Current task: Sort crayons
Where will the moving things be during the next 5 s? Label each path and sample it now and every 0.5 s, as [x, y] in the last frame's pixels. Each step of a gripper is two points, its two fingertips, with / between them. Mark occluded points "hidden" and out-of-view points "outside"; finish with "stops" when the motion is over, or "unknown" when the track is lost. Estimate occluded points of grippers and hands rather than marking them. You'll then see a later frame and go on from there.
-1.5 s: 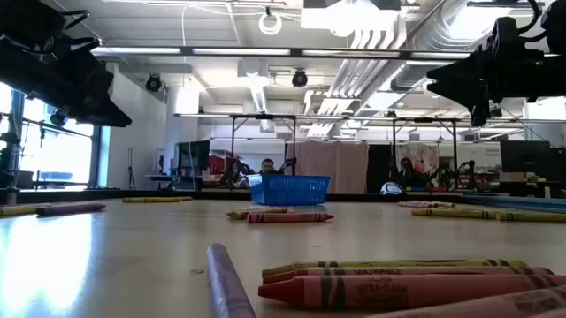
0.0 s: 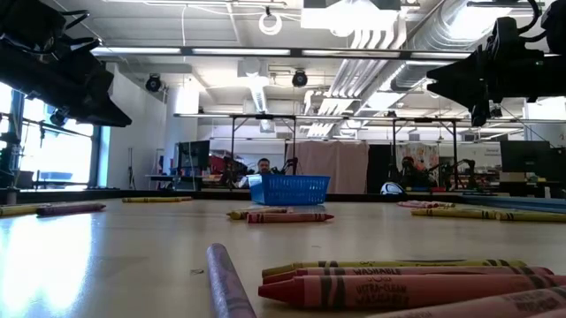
robot's right gripper: [427, 79]/[426, 89] [427, 79]/[426, 89] [427, 79]/[426, 89] [427, 79]/[426, 89] [427, 81]/[427, 91] [438, 76]/[440, 86] [441, 44]/[445, 54] [456, 115]/[467, 116] [449, 167]/[461, 167] [443, 197]/[454, 197] [441, 209]/[451, 208]

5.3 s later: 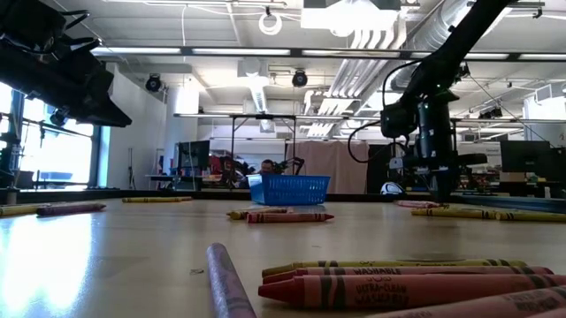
pale pink crayon: [439, 205] [455, 163] [493, 90] hidden hidden hidden hidden hidden hidden hidden hidden
pink crayon: [415, 204] [406, 204] stops
light purple crayon: [411, 203] [399, 203] stops
robot's right gripper: [448, 207]/[449, 207] [465, 157]/[466, 157] [507, 86]/[509, 86] outside outside outside outside [479, 150]/[483, 151] [401, 166]/[408, 168] [405, 192]/[412, 192] [409, 208]/[416, 208]

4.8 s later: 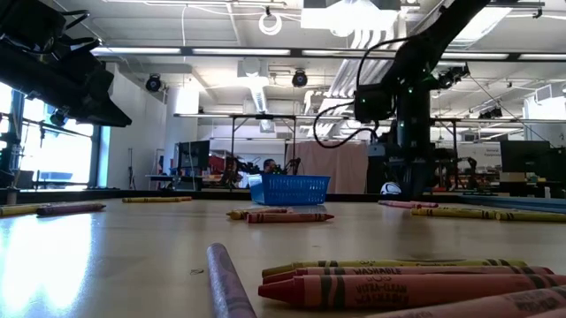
pink crayon: [403, 204] [401, 202] [383, 186] [321, 145] [302, 148] hidden hidden hidden hidden hidden hidden
robot's right gripper: [409, 201]/[416, 201] [413, 213]/[416, 213] [390, 186]/[390, 187] [304, 129]/[305, 130] [302, 151]/[304, 154] [318, 145]/[324, 149] [417, 160]/[424, 158] [424, 183]/[432, 182] [407, 182]/[416, 183] [404, 183]/[412, 184] [422, 198]/[430, 198]

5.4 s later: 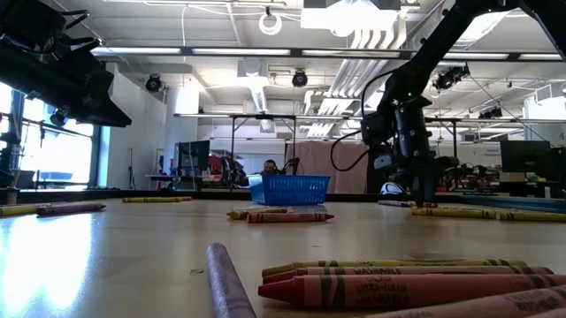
pink crayon: [421, 204] [421, 204] [394, 160] [380, 128] [374, 121] [372, 121] [324, 83] [308, 63] [304, 56] [299, 53] [298, 55]
robot's left gripper: [126, 125]/[130, 123] [126, 125]/[130, 124] [126, 125]/[130, 123] [134, 99]/[138, 96] [136, 66]/[139, 61] [139, 67]/[141, 60] [182, 70]/[183, 63] [230, 62]/[232, 56] [271, 50]/[272, 39] [292, 50]/[294, 37] [293, 54]/[296, 41]
robot's right gripper: [424, 208]/[430, 207] [425, 204]/[425, 204] [397, 157]/[397, 157] [380, 121]/[380, 122] [377, 120]/[377, 120] [375, 120]/[375, 120] [323, 82]/[323, 82] [308, 64]/[309, 65] [305, 59]/[305, 60] [299, 58]/[300, 59] [298, 58]/[298, 59]

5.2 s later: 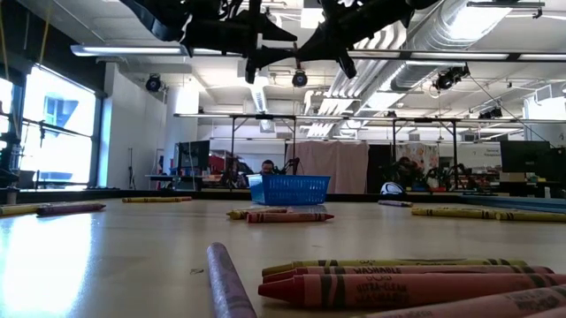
pink crayon: [297, 56] [296, 52] [246, 68] [178, 90] [222, 76] [276, 125] hidden hidden hidden hidden hidden
robot's left gripper: [295, 52]/[297, 39] [297, 52]/[300, 42] [298, 45]/[298, 45] [192, 97]/[192, 97] [232, 77]/[232, 77] [285, 122]/[286, 122] [289, 126]/[294, 122] [279, 89]/[285, 84] [259, 51]/[265, 45] [254, 39]/[259, 33] [254, 40]/[259, 34]
robot's right gripper: [297, 58]/[297, 58] [295, 53]/[295, 53] [300, 57]/[304, 65] [357, 79]/[363, 87] [369, 90]/[375, 96] [375, 95]/[381, 100] [389, 113]/[398, 114] [386, 169]/[396, 169] [398, 184]/[408, 182] [399, 191]/[407, 190] [399, 198]/[407, 198]

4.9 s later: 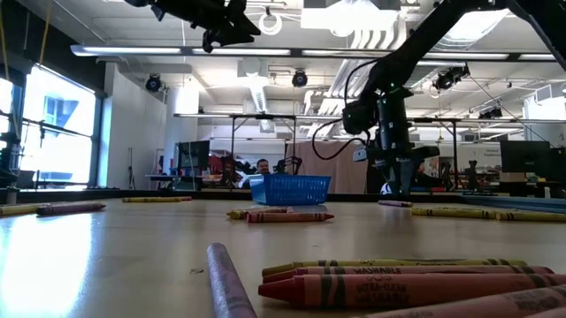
light purple crayon: [395, 203] [388, 203] [384, 204] [380, 204] stops
yellow crayon: hidden [400, 203] [397, 203] [395, 202] [389, 201] [377, 201] stops
robot's left gripper: [254, 40]/[259, 34] [254, 40]/[259, 34] [254, 40]/[259, 35] [254, 41]/[259, 36] [254, 43]/[259, 39] [254, 43]/[259, 39] [252, 50]/[257, 46] [252, 53]/[257, 49] [247, 59]/[253, 56] [241, 63]/[247, 60] [234, 71]/[240, 69]
robot's right gripper: [398, 196]/[406, 195] [399, 203]/[407, 202] [401, 202]/[403, 202] [402, 196]/[402, 196] [387, 131]/[387, 131] [389, 126]/[389, 126] [384, 159]/[386, 161] [373, 168]/[366, 169] [379, 174]/[386, 172] [360, 177]/[376, 178] [369, 201]/[386, 205]

